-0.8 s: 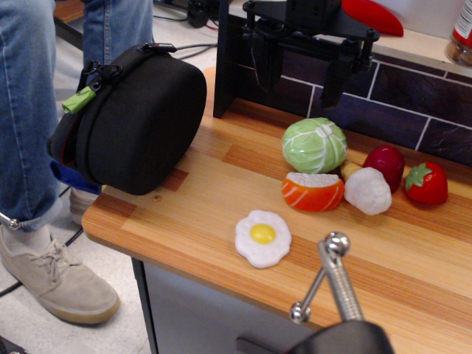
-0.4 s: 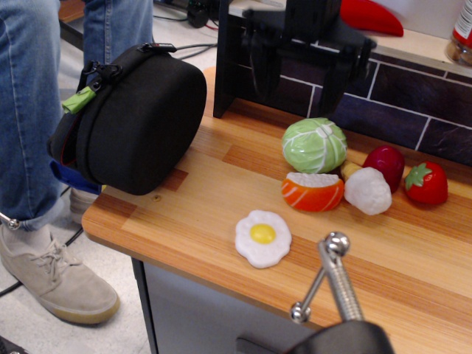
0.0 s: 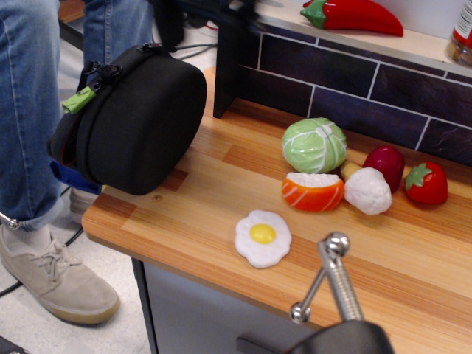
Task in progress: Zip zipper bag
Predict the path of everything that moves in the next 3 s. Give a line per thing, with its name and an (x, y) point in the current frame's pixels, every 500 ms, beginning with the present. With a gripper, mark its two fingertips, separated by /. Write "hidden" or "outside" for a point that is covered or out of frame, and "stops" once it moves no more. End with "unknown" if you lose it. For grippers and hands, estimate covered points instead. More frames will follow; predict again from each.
green zipper pull tab: (79, 100) (79, 100) (79, 100) (79, 100) (80, 103) (75, 112) (48, 166)
black robot gripper: (171, 46)/(230, 63) (64, 46)/(111, 70) (33, 80)/(76, 108) (55, 93)/(90, 118) (76, 108)/(89, 118) (71, 116)/(82, 124) (43, 169)/(54, 176)

